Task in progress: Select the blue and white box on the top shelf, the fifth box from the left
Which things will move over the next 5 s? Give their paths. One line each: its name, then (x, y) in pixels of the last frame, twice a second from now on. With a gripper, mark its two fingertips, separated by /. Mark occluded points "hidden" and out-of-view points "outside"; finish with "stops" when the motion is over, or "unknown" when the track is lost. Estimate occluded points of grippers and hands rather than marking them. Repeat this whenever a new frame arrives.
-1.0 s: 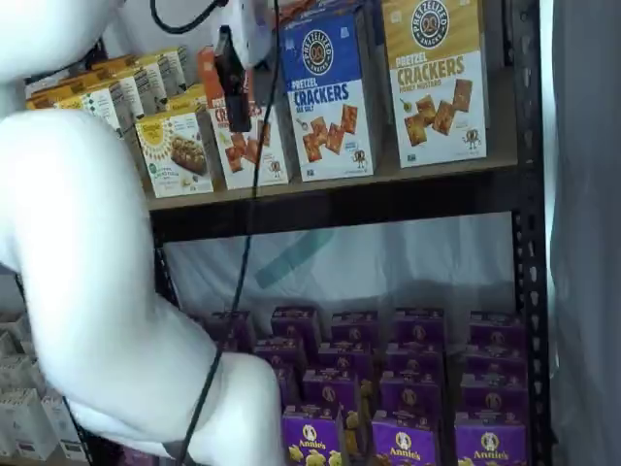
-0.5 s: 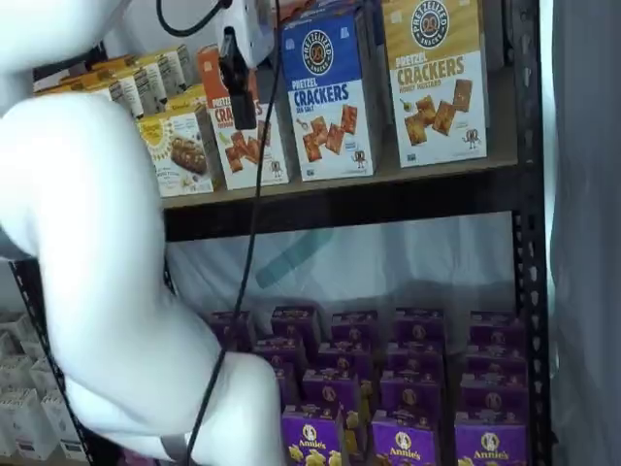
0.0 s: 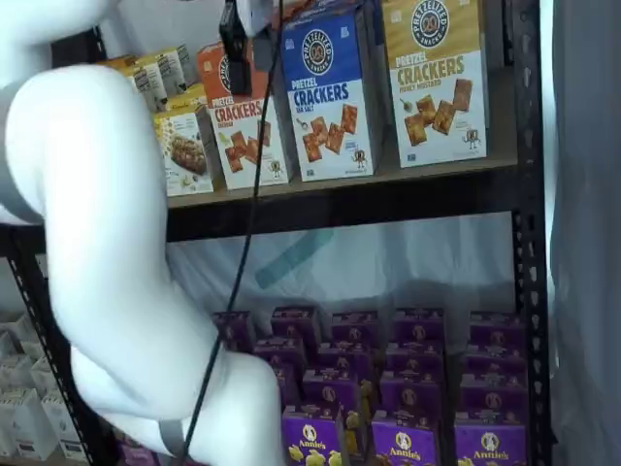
black two-finger gripper: (241, 93)/(263, 68) (243, 65)/(264, 41) (256, 47)/(276, 26) (270, 37)/(288, 20) (280, 36)/(298, 21) (289, 37)/(306, 24) (295, 44)/(311, 30) (301, 51)/(316, 37) (305, 56)/(320, 43) stops

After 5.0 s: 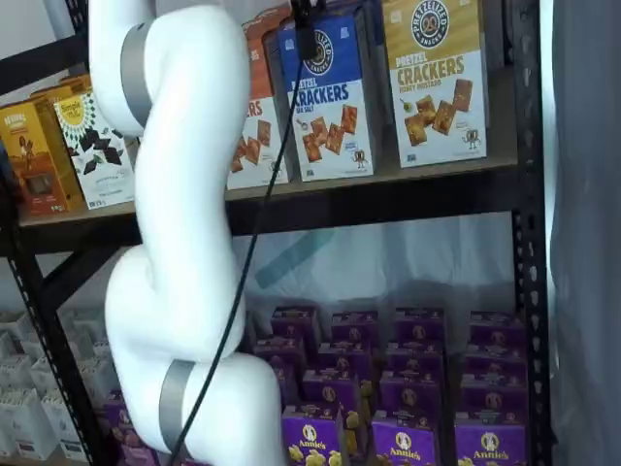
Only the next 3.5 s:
blue and white pretzel crackers box: (330, 94) (329, 95) (329, 95) (327, 94) (321, 96) (308, 101) (301, 118) (299, 130)
black two-finger gripper: (308, 57)/(319, 47) (309, 60)/(317, 51) (308, 60)/(317, 51) (307, 58)/(316, 50) (301, 59)/(311, 50) (285, 63)/(296, 54) (274, 79)/(286, 69) (271, 92)/(282, 82)

